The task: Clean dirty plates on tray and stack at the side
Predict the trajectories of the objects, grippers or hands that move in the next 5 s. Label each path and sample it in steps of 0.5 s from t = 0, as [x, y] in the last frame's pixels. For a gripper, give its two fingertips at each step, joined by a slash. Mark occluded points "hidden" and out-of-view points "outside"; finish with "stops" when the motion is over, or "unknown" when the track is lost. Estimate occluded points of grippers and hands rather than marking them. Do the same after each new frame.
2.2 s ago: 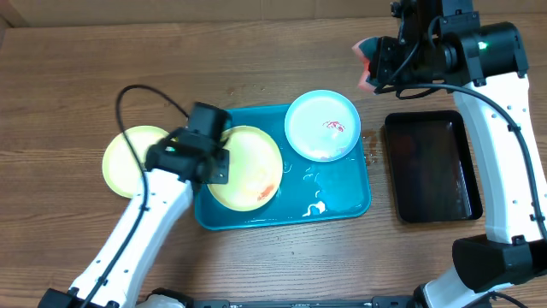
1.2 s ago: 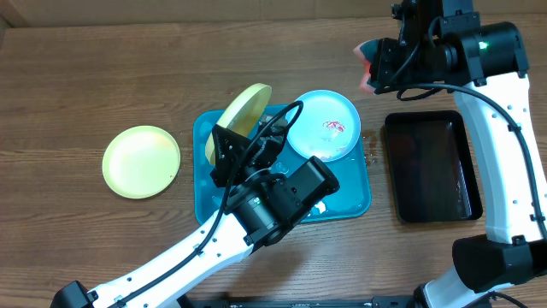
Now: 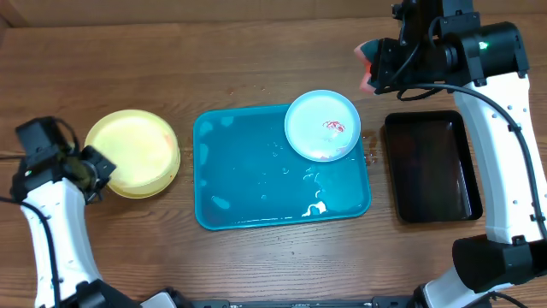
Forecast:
yellow plate: [131, 149] [141, 162] stops
light blue plate: [322, 126] [322, 126] [322, 126] [322, 126] [323, 126] [319, 130] [292, 148] [279, 149] stops
pink and green sponge: [369, 66] [369, 67] [369, 67] [369, 67] [370, 69] [370, 70] [355, 79] [312, 117] [303, 138] [289, 145] [273, 163]
robot's left gripper: [102, 175]/[102, 175] [112, 196]/[119, 186] [122, 164]/[141, 148] [254, 114]/[282, 115] [279, 114]/[293, 114] [291, 122]/[291, 122] [250, 150]/[250, 149] [244, 157]/[244, 157] stops
robot's right gripper: [374, 72]/[374, 72] [374, 73]/[374, 73] [374, 73]/[374, 73] [374, 74]/[375, 74] [376, 77]/[376, 77] [377, 76]/[377, 76] [358, 84]/[358, 84] [314, 121]/[314, 121] [307, 142]/[307, 142] [282, 145]/[282, 145] [278, 170]/[278, 170]

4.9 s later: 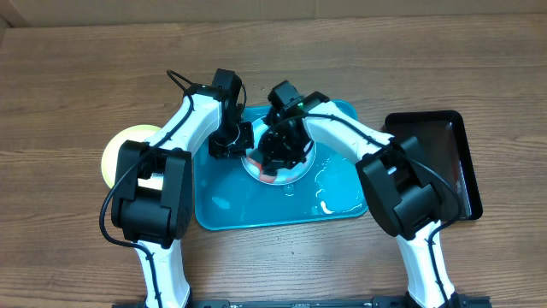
light blue plate: [279, 149] [279, 149] [280, 149] [282, 151] [283, 151] [283, 151] [283, 151] [283, 151] [283, 155] [281, 157] [268, 139]
pink and green sponge: [264, 166] [295, 150] [282, 135] [279, 162] [299, 145] [277, 154] [279, 150] [280, 146] [301, 153] [359, 114] [422, 79]
robot's left gripper: [244, 157]/[245, 157] [245, 157]/[245, 157] [245, 157]/[245, 157] [248, 159]/[248, 159] [248, 159]/[249, 159] [249, 159]/[249, 159] [248, 159]/[249, 159] [248, 159]/[249, 159] [249, 161]/[249, 161] [248, 160]/[248, 160] [230, 136]/[230, 136]
robot's right gripper: [270, 170]/[270, 170] [304, 143]/[305, 143] [277, 136]/[277, 136] [286, 164]/[286, 164] [305, 134]/[305, 134] [276, 168]/[276, 168] [310, 150]/[311, 150] [286, 135]/[286, 135] [297, 166]/[297, 166] [358, 106]/[358, 106] [423, 88]/[423, 88]

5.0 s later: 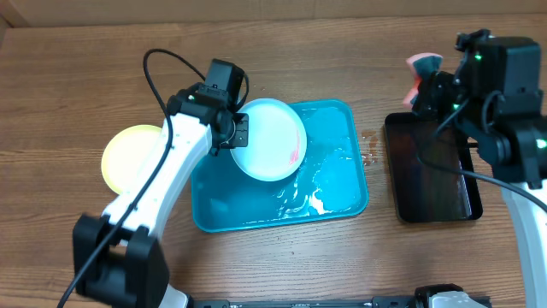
light blue plate: [268, 139] [273, 121] [273, 115] [288, 133] [245, 152] [152, 153] [138, 161] stops
pink and green sponge: [422, 79] [423, 80] [423, 80] [424, 80] [425, 80] [424, 80] [422, 80] [422, 80] [437, 114] [436, 138] [428, 154]
robot's left gripper: [230, 136]/[230, 136] [234, 126]/[234, 126] [252, 116]/[253, 116] [262, 127]/[262, 127] [210, 138]/[210, 138] [120, 174]/[120, 173] [106, 185]/[108, 183] [113, 185]/[143, 159] [170, 148]/[207, 138] [197, 138]/[235, 137] [197, 138]/[235, 137]
robot's right gripper: [423, 88]/[423, 88] [422, 88]/[422, 88] [422, 88]/[423, 88] [423, 88]/[423, 88] [423, 88]/[423, 88] [422, 88]/[422, 88] [421, 88]/[421, 88] [424, 87]/[424, 88] [451, 117]/[451, 117] [432, 143]/[433, 143] [425, 155]/[439, 157]

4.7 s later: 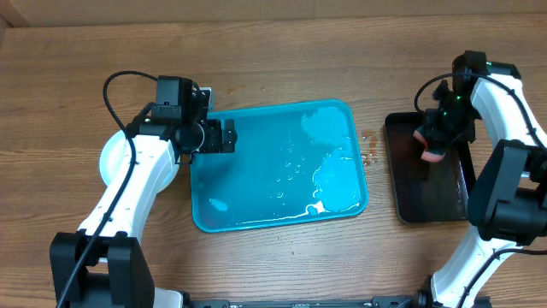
pink and green sponge: [431, 145] [426, 161] stops
robot's left gripper: [197, 138]/[235, 137] [197, 138]/[235, 137] [197, 138]/[235, 137] [197, 138]/[235, 137] [197, 138]/[234, 137] [197, 138]/[234, 137] [196, 138]/[234, 137] [197, 138]/[234, 137] [196, 138]/[234, 137] [165, 107]/[213, 112] [148, 147]/[199, 160]
robot's right gripper: [430, 147]/[434, 147] [423, 153]/[449, 158] [427, 136]/[479, 141] [420, 148]/[470, 148] [418, 114]/[476, 101] [387, 165]/[435, 151] [383, 179]/[428, 167] stops

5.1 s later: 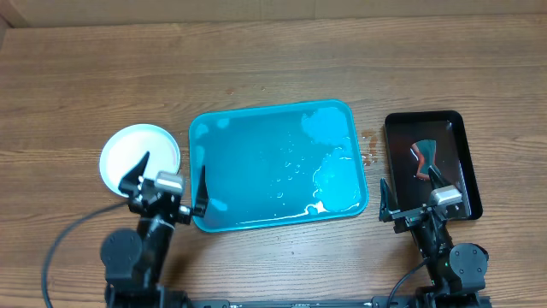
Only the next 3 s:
robot's left gripper: [152, 156]/[202, 169] [164, 176]/[210, 188] stops

